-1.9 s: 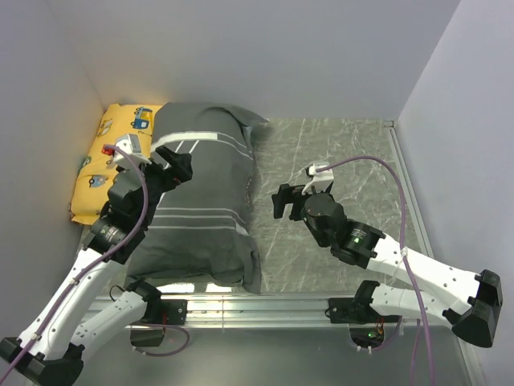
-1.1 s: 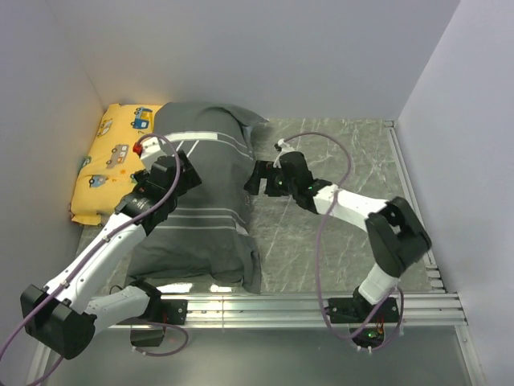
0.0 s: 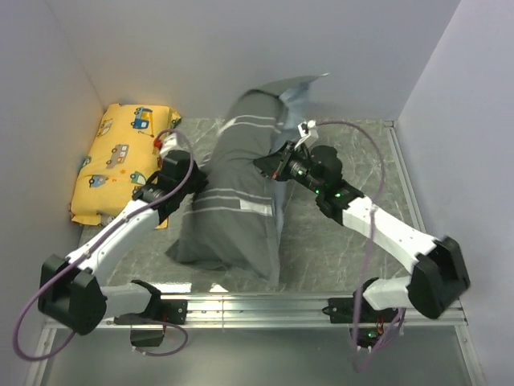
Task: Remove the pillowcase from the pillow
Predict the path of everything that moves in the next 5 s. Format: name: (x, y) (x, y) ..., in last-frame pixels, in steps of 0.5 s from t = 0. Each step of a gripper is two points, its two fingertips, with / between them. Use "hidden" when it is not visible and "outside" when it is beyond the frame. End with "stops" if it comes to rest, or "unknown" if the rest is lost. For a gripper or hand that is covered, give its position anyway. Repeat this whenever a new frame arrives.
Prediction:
grey and blue pillowcase: (241, 189) (253, 201) (259, 195) (265, 190) (263, 187) (250, 170) (240, 158) (243, 157) (253, 161) stops
robot's left gripper: (204, 176)/(204, 176) (184, 174)/(205, 164) (159, 161)/(181, 148) (185, 180)/(212, 173) (207, 188)/(218, 186) (175, 154)/(175, 154) (182, 137)/(182, 137) (195, 124)/(203, 121) (215, 104)/(239, 102) (271, 154)/(292, 159) (270, 155)/(272, 155)
robot's right gripper: (254, 160)/(254, 160) (229, 150)/(229, 150) (233, 154)/(233, 154) (240, 143)/(240, 143) (244, 134)/(255, 135) (313, 119)/(331, 127) (309, 149)/(312, 151) (255, 171)/(264, 171) (250, 179)/(258, 179) (253, 205)/(262, 203) (257, 199)/(272, 197)

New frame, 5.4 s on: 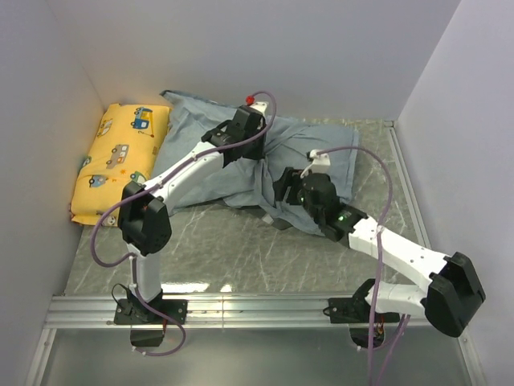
grey and blue pillowcase: (257, 162) (256, 164) (254, 165) (250, 165) (247, 164) (247, 161) (247, 159) (247, 159) (245, 158) stops
white pillow: hidden hidden (257, 162) (254, 161) (252, 161) (252, 159) (252, 157) (252, 157) (250, 157) stops
robot's left gripper: (262, 153)/(262, 153) (260, 152)/(260, 152) (247, 145)/(247, 145) (238, 150)/(238, 150) (246, 150)/(246, 150) (245, 140)/(245, 140) (243, 143)/(246, 142) (241, 143)/(259, 144) (262, 130)/(284, 135) (279, 168)/(302, 179) (278, 172)/(302, 183)
robot's right gripper: (274, 183)/(293, 184) (275, 169)/(284, 170) (312, 163)/(312, 163) (323, 175)/(333, 178) (291, 173)/(318, 176) (326, 195)/(328, 196) (314, 199)/(314, 199) stops

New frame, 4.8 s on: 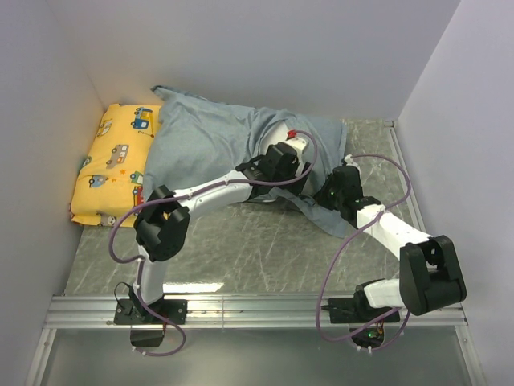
grey and blue pillowcase: (243, 158) (244, 156) (237, 151) (233, 151) (231, 152) (230, 153) (231, 157) (233, 165) (233, 169) (231, 172) (228, 177)
white pillow: (247, 155) (247, 154) (243, 150) (241, 151) (240, 153) (239, 155) (239, 162) (240, 172) (239, 179) (243, 181) (251, 184)
robot's left gripper: (278, 172)/(301, 184) (291, 172)/(293, 173) (282, 159)/(282, 159) (270, 155)/(270, 155) (269, 162)/(269, 162) (263, 155)/(263, 155) (260, 183)/(260, 183) (264, 197)/(264, 197) (267, 205)/(267, 205) (265, 205)/(265, 205) (245, 192)/(245, 192)
robot's right gripper: (314, 197)/(314, 197) (314, 195)/(314, 195) (328, 190)/(329, 190) (327, 185)/(328, 186) (304, 190)/(311, 193) (298, 181)/(314, 187) (310, 186)/(328, 192) (322, 186)/(340, 194) (309, 163)/(329, 168) (336, 170)/(338, 171) (329, 182)/(330, 183)

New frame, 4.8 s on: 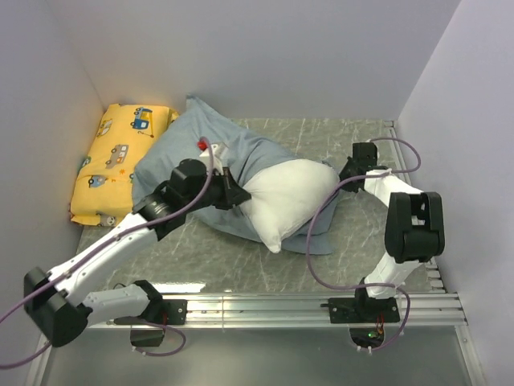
grey and blue pillowcase: (228, 177) (228, 179) (248, 174) (260, 169) (252, 164) (256, 166) (262, 167) (262, 167) (261, 167) (246, 165) (255, 176)
white pillow: (249, 185) (254, 183) (270, 174) (281, 170) (289, 173) (291, 174) (295, 176) (295, 176) (294, 175) (299, 171) (312, 180)
robot's left gripper: (249, 195)/(249, 195) (261, 180)/(261, 180) (280, 150)/(280, 150) (278, 162)/(278, 162) (317, 175)/(321, 175) (287, 152)/(305, 150) (244, 158)/(263, 154) (247, 154)/(247, 154) (236, 150)/(236, 150) (186, 126)/(186, 126) (181, 145)/(181, 145)
robot's right gripper: (338, 184)/(339, 184) (315, 175)/(324, 183) (351, 156)/(364, 170) (362, 145)/(375, 161) (335, 142)/(354, 153) (326, 164)/(348, 172) (317, 175)/(338, 181) (317, 174)/(340, 180) (318, 178)/(326, 180) (337, 158)/(337, 158) (355, 167)/(361, 169)

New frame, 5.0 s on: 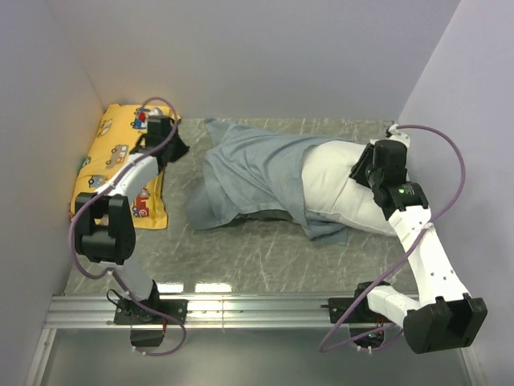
grey and blue pillowcase: (255, 177) (255, 176) (256, 176) (259, 174) (257, 177) (248, 205) (249, 199) stops
white pillow: (313, 180) (311, 182) (310, 182) (310, 182) (307, 185) (298, 201) (295, 202) (295, 199) stops
robot's left gripper: (186, 149)/(186, 149) (178, 160)/(193, 148) (205, 194)/(224, 187) (229, 211)/(243, 207) (196, 166)/(196, 166) (196, 124)/(196, 124) (213, 129)/(213, 129) (221, 131)/(221, 131) (222, 131)/(225, 130) (207, 128)/(229, 124) (234, 148)/(254, 151)
robot's right gripper: (353, 167)/(361, 171) (326, 170)/(350, 174) (311, 199)/(338, 200) (311, 199)/(323, 199) (320, 166)/(320, 166) (316, 168)/(316, 168) (304, 158)/(321, 161) (312, 137)/(339, 142) (313, 175)/(321, 177) (316, 171)/(316, 171) (316, 171)/(316, 171)

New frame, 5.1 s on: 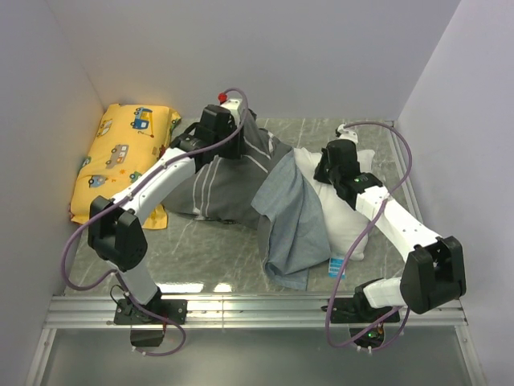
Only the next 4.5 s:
grey and blue pillowcase: (249, 198) (246, 187) (247, 181) (251, 182) (233, 177) (217, 174) (224, 175) (227, 176) (228, 178) (234, 183)
white pillow: (292, 198) (301, 197) (307, 197) (308, 198) (299, 197) (293, 197) (302, 198) (308, 192) (311, 181) (320, 183)
robot's left gripper: (238, 150)/(246, 151) (188, 135)/(188, 135) (202, 145)/(221, 141) (250, 174)/(268, 177) (207, 156)/(207, 156) (203, 167)/(203, 167) (219, 168)/(219, 168) (214, 155)/(214, 155) (198, 152)/(199, 152) (184, 143)/(201, 135)
robot's right gripper: (317, 170)/(317, 170) (340, 167)/(340, 167) (341, 168)/(341, 168) (339, 168)/(339, 168) (332, 169)/(332, 169) (322, 165)/(338, 170) (267, 181)/(293, 176) (282, 181)/(282, 181) (303, 174)/(303, 174) (311, 176)/(311, 176)

